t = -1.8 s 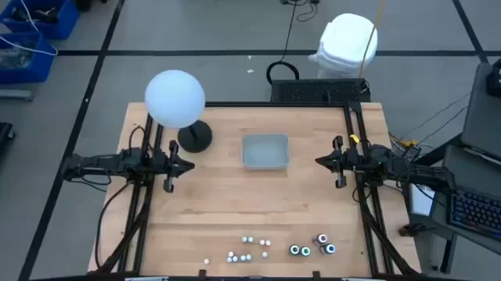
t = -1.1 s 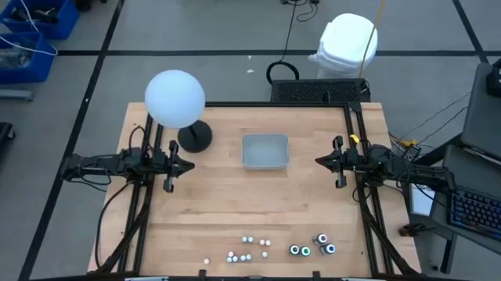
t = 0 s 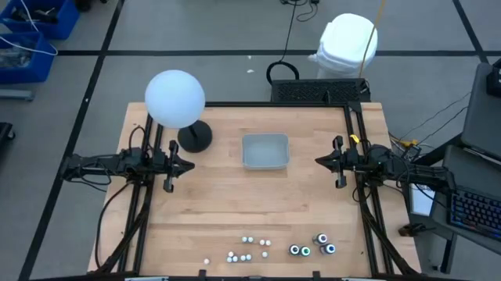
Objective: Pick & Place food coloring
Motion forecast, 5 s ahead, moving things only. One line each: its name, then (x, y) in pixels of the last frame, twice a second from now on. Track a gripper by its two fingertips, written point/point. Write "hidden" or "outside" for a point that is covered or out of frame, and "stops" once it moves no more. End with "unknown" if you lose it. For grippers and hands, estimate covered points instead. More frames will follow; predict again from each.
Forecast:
robot's right gripper: (313, 161)/(313, 161) (313, 161)/(313, 161) (313, 161)/(313, 161) (313, 161)/(313, 161) (314, 161)/(314, 161) (318, 152)/(318, 152) (315, 154)/(315, 154) (330, 196)/(330, 196) (342, 232)/(342, 232) (336, 255)/(334, 244) (338, 255)/(337, 239)

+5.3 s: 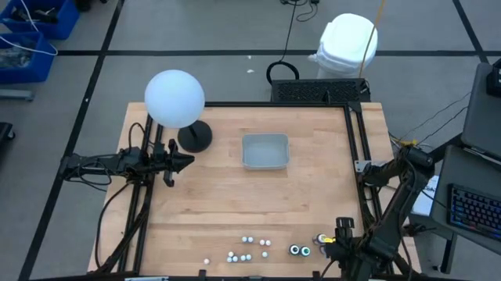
blue food coloring bottle: (328, 249) (328, 249) (328, 249) (327, 249) (328, 249) (328, 249) hidden (331, 203) (318, 192) (298, 179) (279, 168)
robot's right gripper: (337, 255)/(336, 239) (333, 254)/(332, 239) (332, 254)/(330, 240) (329, 252)/(328, 239) (329, 250)/(329, 241) (334, 251)/(333, 243) (343, 238)/(343, 231) (341, 210)/(341, 203) (321, 189)/(322, 183) (302, 173)/(303, 167) (281, 164)/(281, 158)

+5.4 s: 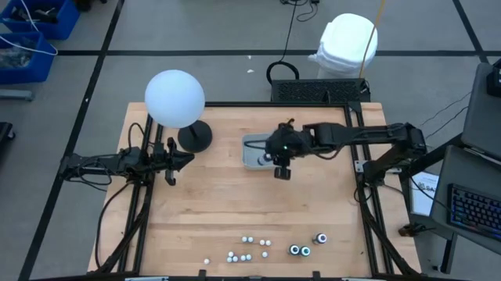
blue food coloring bottle: (265, 160) hidden hidden hidden hidden hidden hidden (245, 146) stops
robot's right gripper: (268, 156)/(269, 150) (255, 141)/(255, 135) (250, 139)/(250, 133) (247, 145)/(247, 140) (246, 148)/(245, 143) (241, 147)/(240, 139) (241, 144)/(240, 131) (263, 136)/(263, 124) (268, 138)/(268, 127) (264, 135)/(265, 124) (267, 140)/(267, 130)

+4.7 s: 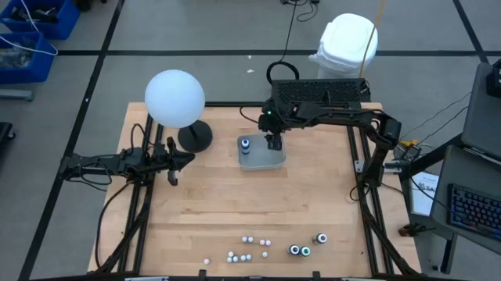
gray plastic container: (261, 151) (261, 151) (261, 153) (262, 157) (264, 158) stops
robot's right gripper: (264, 137)/(265, 126) (267, 140)/(268, 130) (271, 141)/(271, 137) (274, 141)/(274, 140) (278, 143)/(278, 143) (277, 147)/(277, 147) (276, 149)/(276, 144) (270, 150)/(269, 141) (288, 187)/(287, 177) (319, 222)/(315, 209) (322, 240)/(316, 226)

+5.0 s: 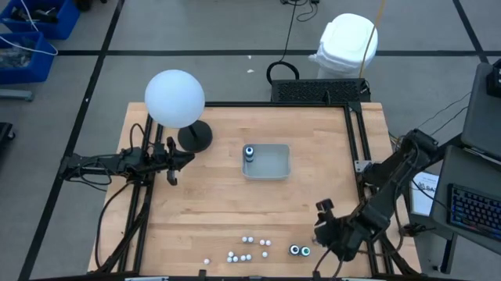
purple food coloring bottle: (320, 239) (320, 239) (320, 239) (320, 238) (319, 238) hidden hidden hidden (264, 175) (257, 165) hidden
robot's right gripper: (322, 240)/(316, 226) (325, 249)/(320, 235) (324, 245)/(319, 232) (321, 245)/(318, 235) (319, 238)/(317, 232) (309, 223)/(307, 217) (294, 206)/(292, 199) (281, 187)/(279, 181) (269, 175)/(267, 169) (255, 159)/(254, 153) (251, 161)/(250, 155)

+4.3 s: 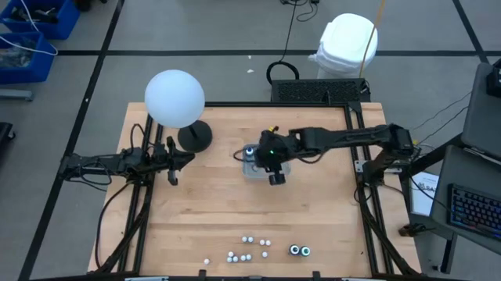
purple food coloring bottle: (257, 165) hidden hidden (246, 167) stops
robot's left gripper: (196, 155)/(196, 156) (196, 155)/(196, 157) (196, 155)/(196, 157) (196, 155)/(196, 157) (196, 155)/(196, 157) (196, 155)/(196, 157) (196, 156)/(196, 158) (204, 164)/(205, 165) (213, 165)/(213, 167) (230, 169)/(230, 169) (236, 165)/(236, 165)
robot's right gripper: (259, 163)/(258, 157) (251, 160)/(250, 154) (250, 163)/(249, 156) (248, 165)/(247, 160) (246, 167)/(245, 161) (244, 168)/(242, 158) (244, 166)/(243, 153) (247, 168)/(245, 157) (260, 194)/(260, 193) (266, 193)/(266, 193) (274, 185)/(274, 185)

